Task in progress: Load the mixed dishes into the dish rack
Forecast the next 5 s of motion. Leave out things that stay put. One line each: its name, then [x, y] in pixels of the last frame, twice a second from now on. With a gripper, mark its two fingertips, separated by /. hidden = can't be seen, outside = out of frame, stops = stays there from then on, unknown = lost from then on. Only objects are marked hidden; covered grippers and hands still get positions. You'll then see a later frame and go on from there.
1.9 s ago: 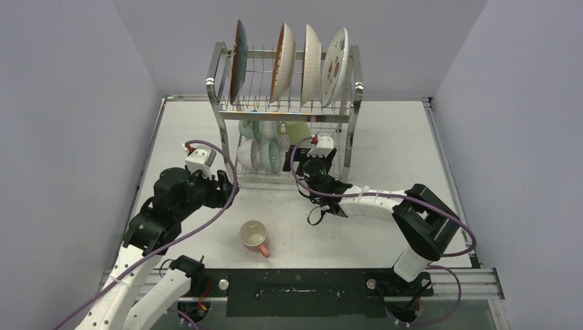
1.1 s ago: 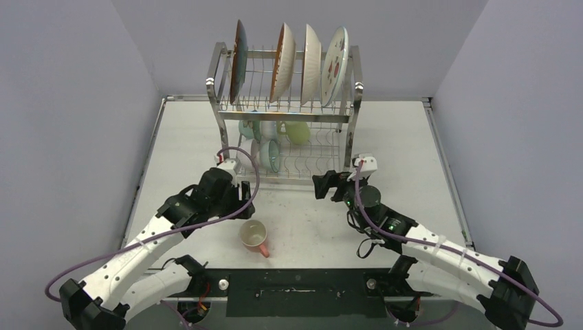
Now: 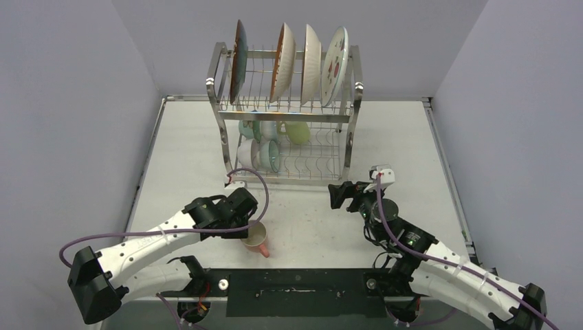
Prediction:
pink mug: [255, 237] [260, 236] [268, 215] [278, 188] [279, 170] [269, 162] [259, 154] [255, 155] [252, 158] [256, 160] [262, 162]
robot's left gripper: [237, 233]/[244, 233] [241, 233]/[243, 233] [251, 215]/[253, 214] [265, 191]/[266, 191] [268, 174]/[268, 173] [264, 162]/[263, 162] [259, 160]/[258, 159] [256, 162]/[255, 161] [255, 163]/[254, 162] [255, 162]/[253, 162] [261, 168]/[251, 166]
robot's right gripper: [329, 185]/[357, 182] [332, 188]/[359, 184] [336, 190]/[362, 186] [326, 187]/[344, 181] [297, 193]/[310, 185] [282, 184]/[293, 173] [271, 167]/[278, 152] [254, 168]/[259, 150] [248, 167]/[253, 147] [246, 165]/[250, 147] [253, 168]/[259, 150]

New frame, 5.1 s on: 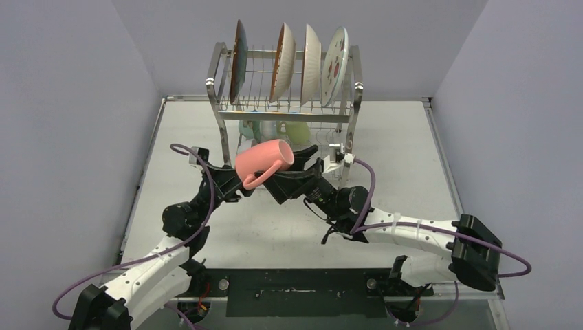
pink mug: [264, 162] [294, 159] [299, 166] [303, 161] [301, 157] [298, 154] stops
robot's left gripper: [262, 171]/[252, 169] [261, 182]/[252, 180] [262, 195]/[261, 191] [259, 199]/[264, 196] [226, 187]/[237, 188] [213, 195]/[226, 196] stops
robot's right gripper: [258, 169]/[266, 152] [283, 166]/[302, 151] [290, 176]/[315, 164] [296, 161]/[322, 156] [293, 158]/[317, 156] [290, 154]/[313, 153] [290, 153]/[313, 152] [289, 150]/[315, 150] [288, 148]/[315, 147] [290, 152]/[318, 151] [298, 159]/[327, 157]

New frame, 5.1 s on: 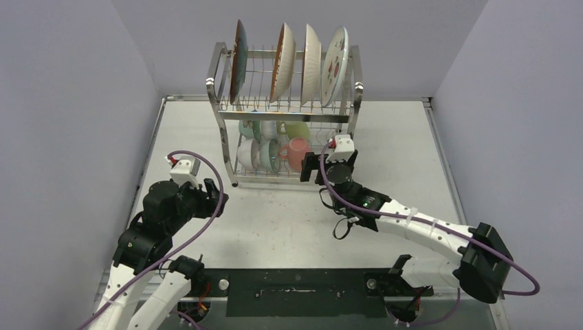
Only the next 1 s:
robot's right gripper: [303, 161]/[332, 159] [333, 176]/[364, 177] [358, 187]/[391, 191]

